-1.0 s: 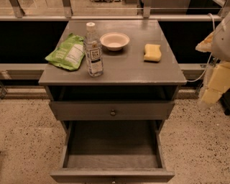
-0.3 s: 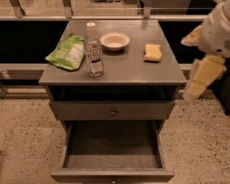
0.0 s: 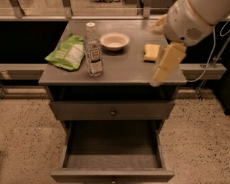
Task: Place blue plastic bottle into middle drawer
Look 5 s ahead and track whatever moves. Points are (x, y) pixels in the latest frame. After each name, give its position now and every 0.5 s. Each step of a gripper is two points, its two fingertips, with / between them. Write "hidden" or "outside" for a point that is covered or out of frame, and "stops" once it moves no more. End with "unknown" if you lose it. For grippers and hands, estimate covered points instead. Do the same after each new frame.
clear plastic bottle with white cap: (93, 51) (93, 51) (93, 51) (93, 51) (93, 51) (92, 51) (88, 49) (86, 42) (84, 36) (104, 61) (125, 88)
robot gripper: (154, 84)/(149, 29) (128, 76)/(123, 26) (125, 73)/(121, 25) (117, 64)/(115, 25) (108, 61)/(109, 30) (97, 57)/(97, 31) (81, 50)/(82, 34) (79, 48)/(83, 26) (77, 47)/(83, 19) (95, 70)/(103, 45) (117, 94)/(123, 72)

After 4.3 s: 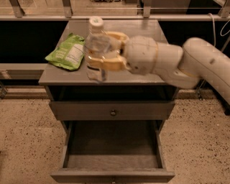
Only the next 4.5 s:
clear plastic bottle with white cap: (97, 51) (118, 79) (139, 106) (149, 123) (137, 127) (128, 136) (129, 143) (129, 148) (126, 148) (124, 149)
robot gripper: (88, 61)/(96, 35) (109, 86)/(116, 63) (131, 110)/(136, 91) (142, 125)/(147, 108) (131, 129)/(136, 115) (123, 138)/(128, 125) (124, 146)/(128, 132) (125, 152)/(128, 136) (126, 158)/(129, 134) (128, 164)/(130, 131)

